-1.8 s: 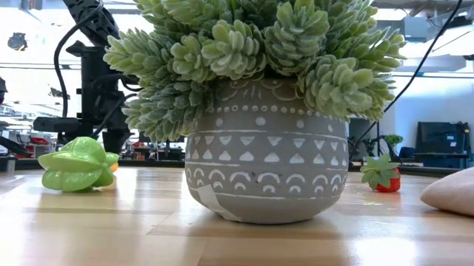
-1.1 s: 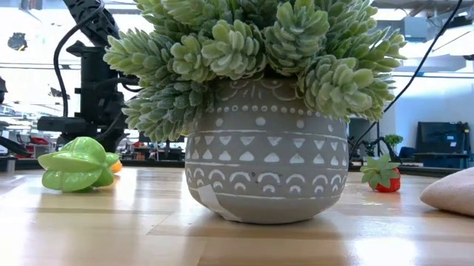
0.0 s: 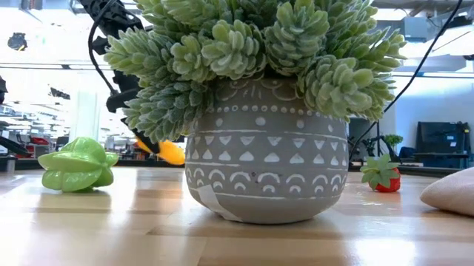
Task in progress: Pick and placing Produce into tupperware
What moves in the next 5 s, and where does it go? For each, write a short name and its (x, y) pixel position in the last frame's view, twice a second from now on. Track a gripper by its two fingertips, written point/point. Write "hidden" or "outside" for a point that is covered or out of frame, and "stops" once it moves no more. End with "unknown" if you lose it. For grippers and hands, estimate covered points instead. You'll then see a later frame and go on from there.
orange toy carrot: (163, 151) (176, 145) hidden hidden hidden hidden hidden hidden hidden hidden hidden
robot's left gripper: (162, 150)/(157, 151) (174, 145)/(171, 145) (192, 132)/(191, 131) (215, 105)/(219, 103) (223, 93)/(228, 89) (222, 89)/(227, 86) (238, 118)/(244, 116) (245, 138)/(250, 136) (243, 137)/(248, 136) (240, 138)/(247, 137) (236, 139)/(243, 138)
robot's right gripper: outside outside outside outside outside outside outside/(278, 7) outside/(280, 9) stops

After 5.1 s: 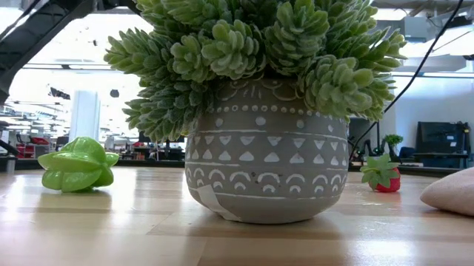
robot's left gripper: (237, 135)/(244, 133) (230, 99)/(236, 94) (201, 74)/(204, 67) (163, 64)/(164, 51) (147, 66)/(148, 51) stops
robot's right gripper: outside/(282, 11) (292, 6)/(294, 19) (333, 18)/(337, 29) (345, 44)/(350, 55) (376, 75)/(367, 82) (410, 125)/(391, 126) (413, 159)/(390, 157) (392, 168)/(374, 165) (387, 177)/(369, 175) (393, 180)/(374, 177) (386, 188)/(371, 184)

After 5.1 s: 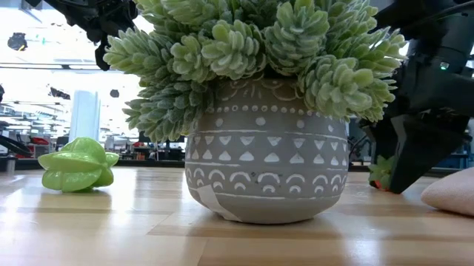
red toy strawberry: (387, 175) (388, 175) (387, 173) (385, 172) (381, 171) (379, 160) (366, 122) hidden hidden hidden hidden
robot's right gripper: (386, 188)/(371, 184) (386, 189)/(375, 185) (386, 188)/(375, 185) (381, 183)/(373, 181) (376, 179)/(369, 179) (374, 169)/(368, 169) (338, 88)/(338, 96) (320, 14)/(322, 26) outside/(320, 6) (311, 12)/(314, 21) (287, 40)/(291, 47)

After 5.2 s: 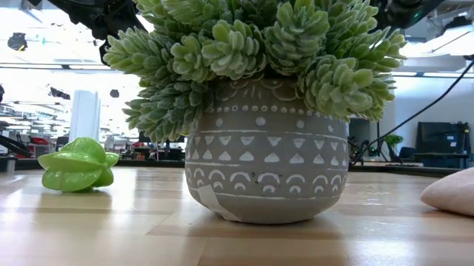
robot's right gripper: (277, 54)/(281, 60) (286, 70)/(290, 75) (362, 44)/(360, 55) (409, 64)/(400, 76) (431, 124)/(418, 131) (427, 127)/(411, 136) (427, 124)/(395, 140) (434, 155)/(400, 166) (432, 165)/(399, 174) (440, 179)/(405, 186) (436, 179)/(404, 186)

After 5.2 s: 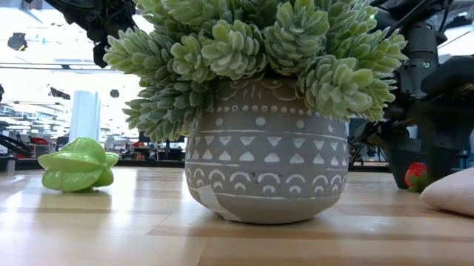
red toy strawberry: (423, 177) (419, 177) (418, 177) (418, 177) (418, 177) (381, 157) hidden hidden hidden hidden hidden
robot's right gripper: (434, 179)/(405, 186) (428, 182)/(412, 185) (431, 181)/(411, 185) (431, 181)/(411, 185) (429, 181)/(412, 185) (380, 155)/(370, 161) (320, 99)/(315, 109) (276, 58)/(274, 67) (253, 47)/(254, 54) (254, 54)/(257, 59) (243, 93)/(247, 98)

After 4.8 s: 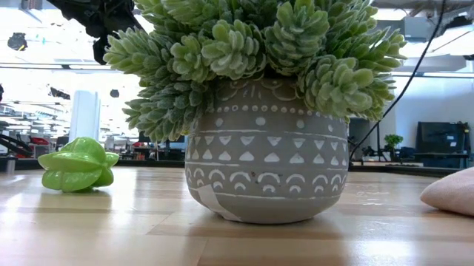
robot's left gripper: (150, 59)/(153, 45) (150, 58)/(153, 44) (150, 59)/(154, 45) (150, 59)/(154, 45) (150, 59)/(154, 46) (152, 68)/(157, 57) (147, 88)/(141, 72) (127, 80)/(113, 57) (121, 81)/(107, 58) (121, 95)/(104, 75) (89, 128)/(70, 103)
robot's right gripper: (249, 72)/(252, 77) (241, 117)/(244, 121) (242, 119)/(246, 123) (241, 117)/(244, 121) (241, 117)/(244, 121) (247, 91)/(247, 98) outside/(261, 6) outside outside outside outside

